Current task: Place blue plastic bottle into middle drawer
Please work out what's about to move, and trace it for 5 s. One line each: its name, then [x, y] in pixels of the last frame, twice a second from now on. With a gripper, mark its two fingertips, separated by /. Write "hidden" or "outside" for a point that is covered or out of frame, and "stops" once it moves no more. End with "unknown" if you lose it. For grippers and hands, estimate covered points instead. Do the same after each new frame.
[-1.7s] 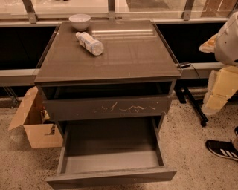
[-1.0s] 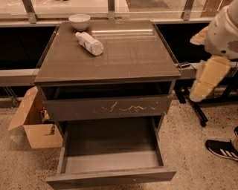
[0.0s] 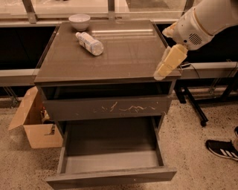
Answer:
robot gripper with yellow fingers: [157, 78]/[163, 32] [141, 71]/[148, 31] [127, 67]/[137, 31] [114, 64]/[127, 32] [101, 61]/[118, 33] [95, 58]/[111, 33] [89, 55]/[105, 33] [85, 53]/[100, 34] [84, 52]/[98, 36] [83, 51]/[96, 38] [84, 50]/[94, 39]

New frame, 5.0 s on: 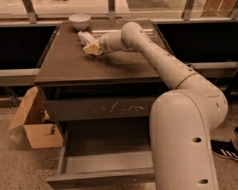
clear plastic bottle with blue label: [90, 43] [89, 30] [88, 26] [86, 27] [83, 30] [83, 41] [81, 49] [77, 56] [75, 77] [75, 94] [82, 104]
robot gripper with yellow fingers: [84, 50]/[94, 39] [85, 39]/[94, 27] [85, 36]/[94, 23] [85, 38]/[93, 24] [86, 43]/[91, 24] [87, 55]/[91, 35] [86, 64]/[89, 43] [85, 70]/[85, 48] [87, 90]/[84, 67] [90, 106]/[85, 82] [96, 116]/[91, 93]

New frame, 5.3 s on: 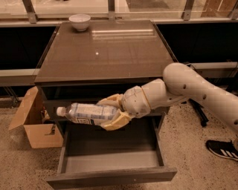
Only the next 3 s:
clear plastic bottle with blue label: [89, 114] [103, 129] [117, 140] [117, 140] [118, 141] [120, 142] [121, 142]
robot gripper with yellow fingers: [101, 125]/[97, 104] [113, 139]/[110, 120] [125, 150]/[124, 131] [124, 150]/[124, 132] [124, 150]/[125, 133] [125, 150]/[127, 135] [125, 150]/[129, 137]

